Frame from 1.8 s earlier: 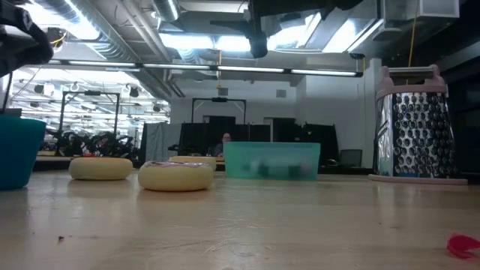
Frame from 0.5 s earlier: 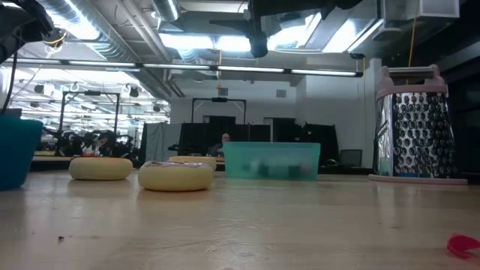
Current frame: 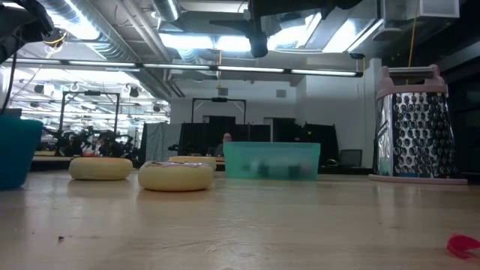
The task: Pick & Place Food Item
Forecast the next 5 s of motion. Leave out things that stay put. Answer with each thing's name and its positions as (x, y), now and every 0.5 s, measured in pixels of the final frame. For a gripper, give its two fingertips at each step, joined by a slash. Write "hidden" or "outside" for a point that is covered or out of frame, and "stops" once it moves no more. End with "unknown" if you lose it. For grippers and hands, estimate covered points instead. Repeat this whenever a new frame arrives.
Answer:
robot's left gripper: outside outside (3, 56)/outside (90, 80)/(71, 75) (104, 132)/(86, 136) (104, 158)/(88, 164) (101, 166)/(95, 170) (108, 156)/(108, 156) (134, 70)/(134, 70) outside outside
robot's right gripper: outside/(206, 22) outside/(206, 22) outside/(206, 22) outside/(206, 23) outside/(205, 22) outside/(205, 22) outside/(205, 22) outside/(205, 22) outside/(205, 22) outside outside

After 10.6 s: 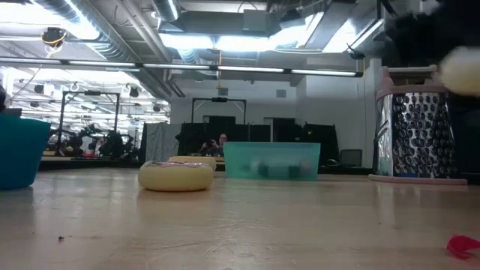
robot's left gripper: outside outside outside outside outside outside outside outside (158, 41)/(159, 29) (153, 35)/(153, 23) (147, 40)/(148, 28)
robot's right gripper: (476, 48)/(477, 50) outside outside outside outside outside outside outside/(262, 18) (202, 95)/(231, 125) (181, 134)/(212, 158) (188, 142)/(217, 162)

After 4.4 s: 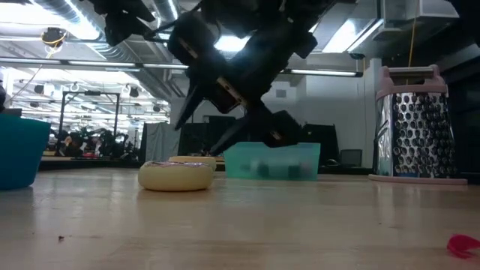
purple-iced toy donut: (175, 176) (175, 176) (175, 176) (170, 163) (184, 93) (330, 31) hidden hidden hidden hidden hidden
robot's left gripper: (153, 35)/(154, 23) (149, 38)/(149, 26) (146, 41)/(147, 29) stops
robot's right gripper: (174, 126)/(205, 153) (188, 141)/(217, 162) (188, 149)/(214, 167) (182, 167)/(196, 177) (172, 86)/(172, 87) (372, 29)/(373, 29) outside outside outside outside outside

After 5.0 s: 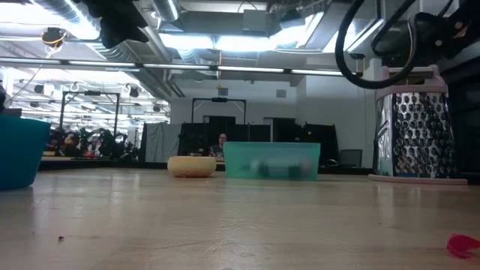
blue slotted basket: hidden (478, 161) (470, 170) (455, 171) stops
robot's left gripper: (146, 41)/(146, 29) (147, 41)/(147, 29) (147, 41)/(147, 30) (147, 41)/(147, 30) (147, 40)/(147, 29) (160, 33)/(162, 22) (145, 38)/(150, 31) outside (114, 55)/(116, 44) (120, 107)/(124, 98) (116, 109)/(122, 102)
robot's right gripper: outside outside outside (415, 51)/(444, 70) (331, 6)/(369, 36) (235, 56)/(260, 70) (221, 73)/(233, 82) (206, 97)/(216, 105) (207, 100)/(216, 107) (209, 100)/(215, 107) (208, 123)/(211, 125)

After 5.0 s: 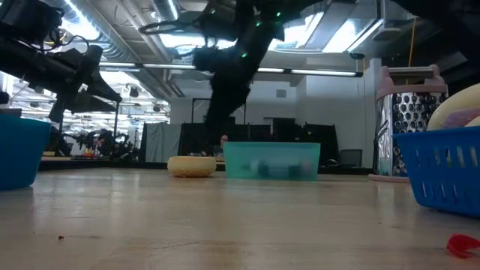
tan toy donut: (192, 167) (192, 167) (191, 167) (190, 167) (190, 165) (193, 158) (197, 167) (197, 167) (199, 166) (201, 165) (199, 156)
robot's right gripper: (208, 123)/(211, 125) (175, 125)/(181, 127) (185, 156)/(191, 157) (176, 140)/(183, 142) (182, 158)/(189, 160) (184, 158)/(184, 158) (176, 93)/(176, 93) (174, 101)/(184, 107) (177, 145)/(190, 149) (186, 170)/(198, 172) (190, 164)/(191, 165)

